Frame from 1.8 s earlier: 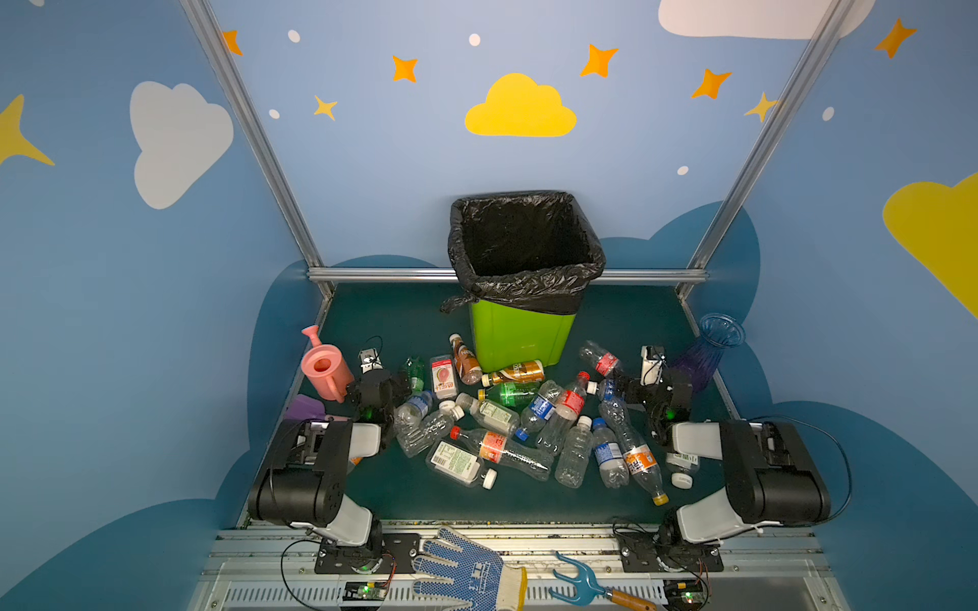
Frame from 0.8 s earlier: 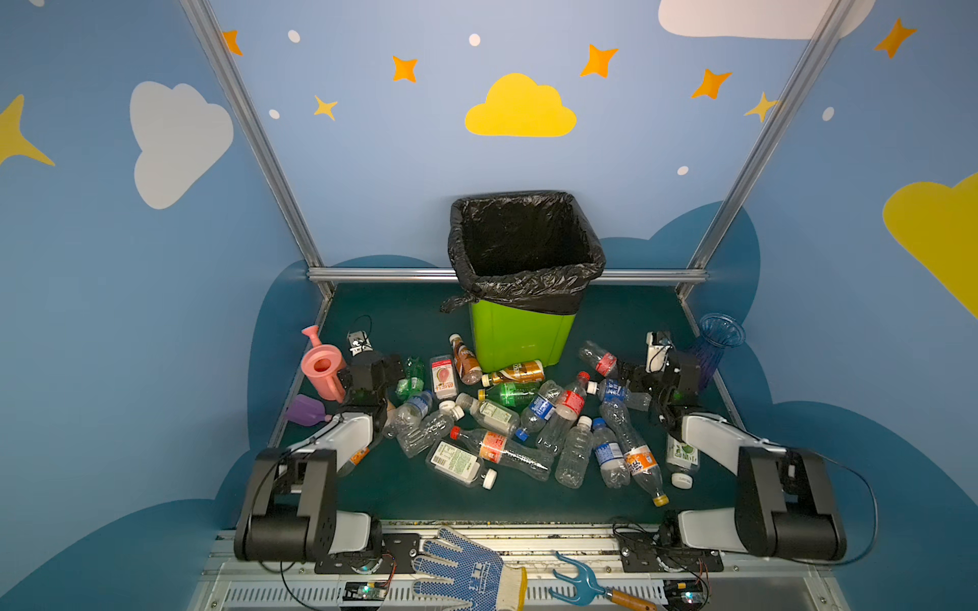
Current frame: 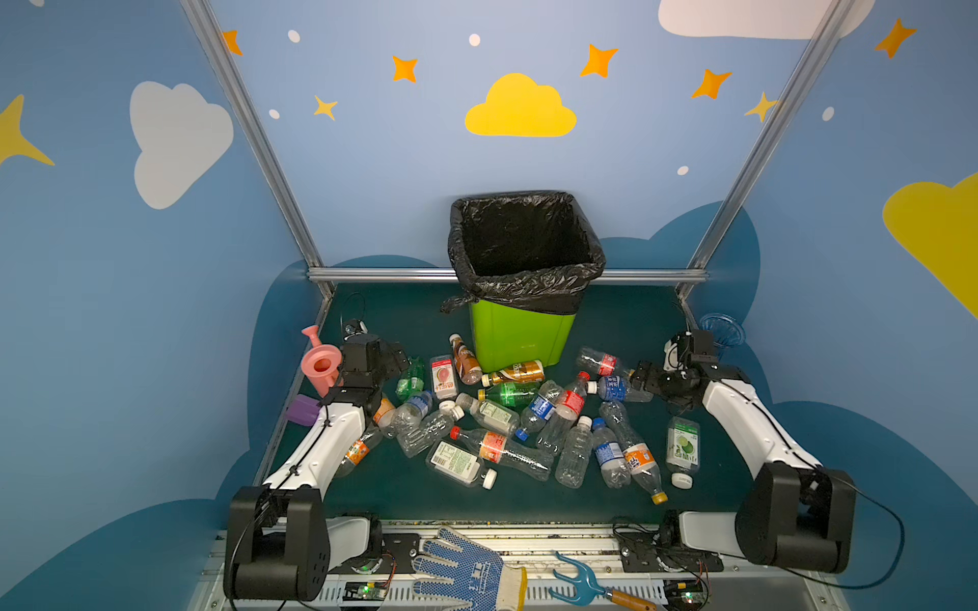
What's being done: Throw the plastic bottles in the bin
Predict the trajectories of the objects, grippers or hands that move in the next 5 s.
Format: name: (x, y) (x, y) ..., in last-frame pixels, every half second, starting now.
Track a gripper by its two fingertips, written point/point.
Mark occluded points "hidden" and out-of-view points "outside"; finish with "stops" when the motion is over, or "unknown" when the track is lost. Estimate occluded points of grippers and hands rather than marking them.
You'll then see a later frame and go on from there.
clear bottle with orange label and orange cap: (633, 449) (633, 449) (633, 449) (634, 450) (634, 451) (632, 443) (659, 363) (666, 207) hidden hidden hidden
left gripper: (385, 350)/(406, 359) (388, 354)/(410, 364) (391, 357)/(413, 367) (391, 357)/(413, 367) (391, 357)/(413, 367) (390, 357)/(412, 368) (388, 360)/(410, 372) (387, 364)/(407, 377) (385, 369)/(404, 382) (387, 377)/(406, 395) (384, 385)/(404, 405)
right gripper: (630, 382)/(642, 364) (619, 391)/(631, 370) (614, 419)/(634, 399) (615, 422)/(639, 411) (615, 424)/(640, 419) (617, 418)/(643, 416) (651, 347)/(678, 344) (658, 188)/(675, 216) (630, 155)/(647, 192) (627, 222)/(644, 256) (648, 292)/(665, 323)

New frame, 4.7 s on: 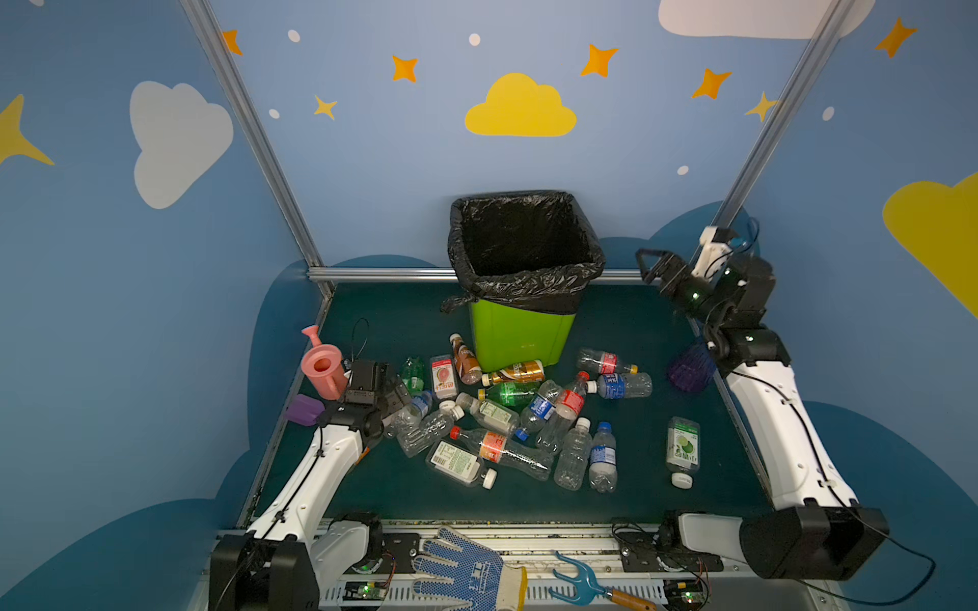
square bottle with green label and white cap: (683, 451) (683, 451) (683, 451) (682, 449) (676, 442) (660, 440) (659, 439) (684, 351) (670, 220) (555, 211) hidden
left gripper: (390, 380)/(410, 402) (380, 388)/(400, 408) (371, 397)/(391, 414) (366, 400)/(386, 416) stops
right gripper: (639, 254)/(654, 286) (654, 318)/(672, 348) (670, 382)/(690, 410) (675, 410)/(698, 437) (666, 415)/(695, 441) (658, 417)/(686, 445) (660, 415)/(685, 440) (691, 326)/(708, 355) (679, 192)/(693, 230) (575, 173)/(594, 207) (623, 215)/(638, 249)

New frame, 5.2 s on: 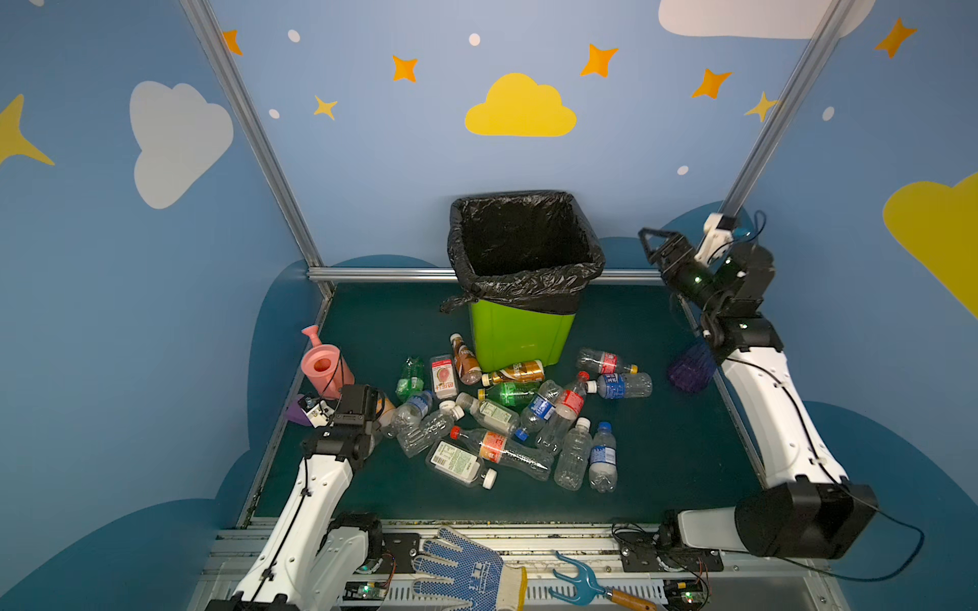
clear bottle with red label and yellow cap: (604, 362) (604, 362) (604, 362) (604, 362) (604, 362) (604, 361) (604, 359) (604, 357) (604, 356) (598, 347) (590, 331)
clear bottle with blue label and white cap: (622, 386) (622, 386) (622, 386) (622, 386) (621, 385) (619, 383) (619, 381) (619, 381) (621, 387) (617, 372) (613, 357)
right gripper: (642, 232)/(656, 266) (660, 318)/(674, 348) (644, 359)/(662, 391) (631, 374)/(649, 408) (623, 372)/(640, 407) (620, 367)/(634, 402) (622, 362)/(631, 397) (622, 363)/(633, 398) (633, 374)/(646, 409) (630, 375)/(645, 410) (636, 367)/(651, 403)

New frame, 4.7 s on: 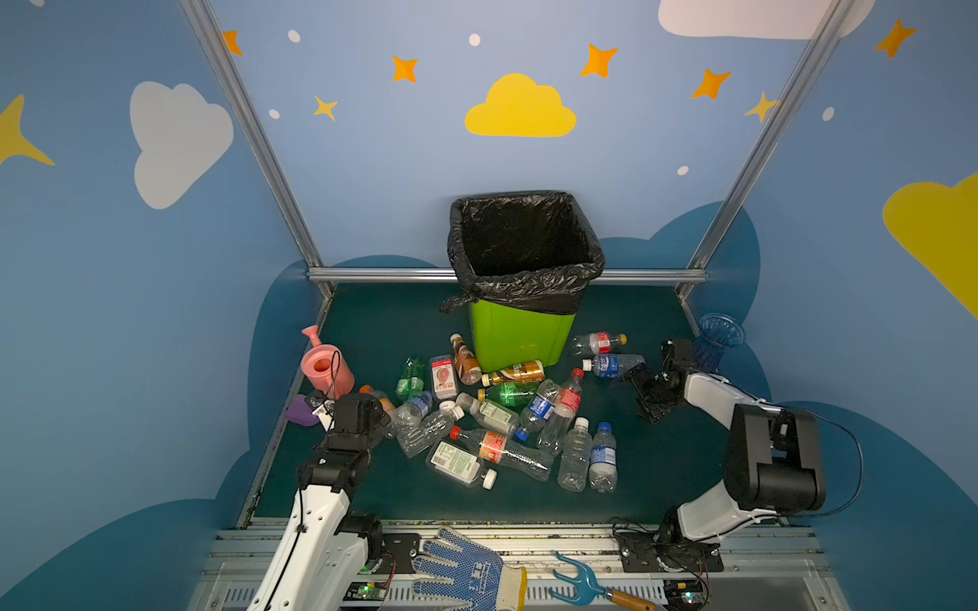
clear bottle with red label and yellow cap: (596, 344) (589, 328) (585, 317) (584, 319) (586, 323) (591, 324) (612, 297) (701, 210) (599, 173) hidden hidden
right gripper: (628, 374)/(643, 409) (628, 350)/(643, 384) (605, 302)/(620, 328) (595, 298)/(611, 321) (590, 308)/(607, 328) (588, 311)/(605, 328) (608, 285)/(623, 305) (699, 194)/(714, 224) (604, 165)/(619, 197) (674, 225)/(679, 265) (647, 319)/(661, 353)

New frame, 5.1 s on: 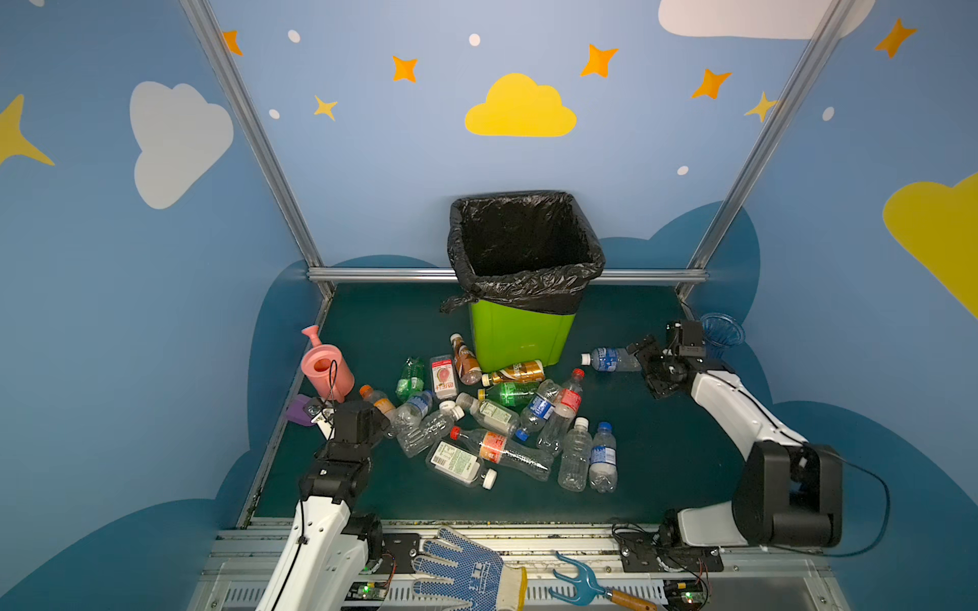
clear bottle with blue label and white cap: (613, 360) (613, 360) (613, 364) (657, 287) (645, 173) hidden hidden hidden hidden hidden hidden
right gripper: (631, 347)/(648, 379) (619, 338)/(633, 371) (608, 350)/(627, 373) (654, 276)/(669, 304) (636, 153)/(651, 191) (628, 200)/(639, 238) (630, 318)/(648, 342) (619, 360)/(637, 385) (610, 401)/(629, 427) (597, 440)/(620, 461) (602, 454)/(625, 469)

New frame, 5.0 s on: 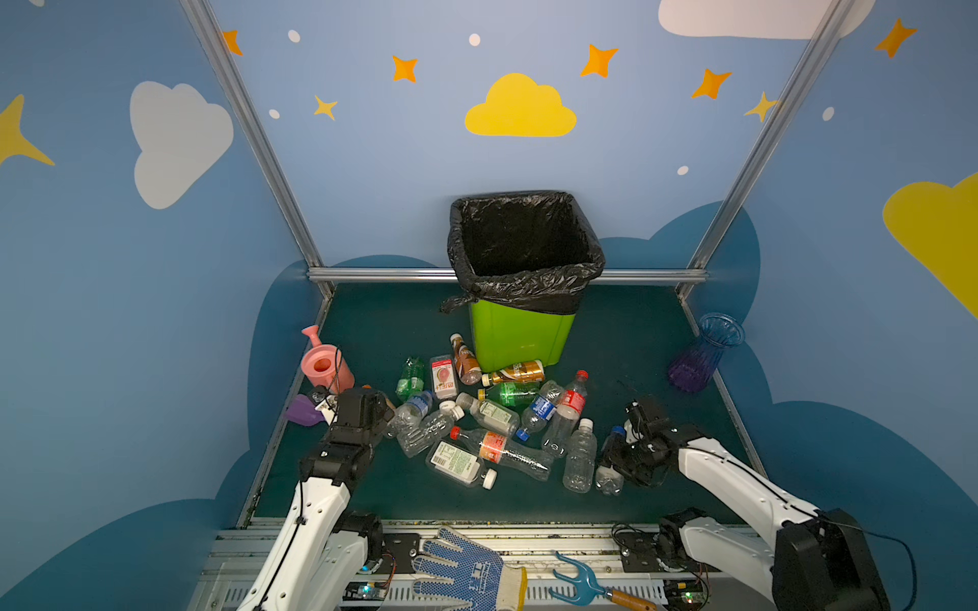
water bottle with blue cap: (613, 461) (674, 319) (635, 195) hidden hidden hidden hidden hidden hidden hidden hidden
water bottle with blue cap: (406, 415) (406, 415) (406, 415) (406, 415) (406, 415) (406, 415) (406, 415) (406, 414) (406, 396) (380, 324) (342, 249)
cola bottle with red label and red cap: (565, 415) (576, 422) stops
unlabelled clear bottle with white cap: (581, 457) (594, 461) (603, 464) stops
left gripper: (371, 396)/(396, 409) (371, 396)/(396, 409) (371, 396)/(396, 409) (379, 400)/(405, 410) (393, 403)/(423, 406) (402, 406)/(434, 405) (403, 408)/(434, 410) (402, 407)/(430, 414) (397, 394)/(422, 402) (365, 335)/(395, 337) (324, 272)/(359, 267)
right gripper: (602, 454)/(625, 469) (660, 322)/(682, 339) (613, 196)/(633, 226) (576, 229)/(594, 253) (619, 281)/(639, 301) (646, 313)/(668, 331) (650, 316)/(672, 336) (655, 317)/(676, 338) (662, 316)/(683, 337) (672, 317)/(693, 338) (678, 319)/(698, 341)

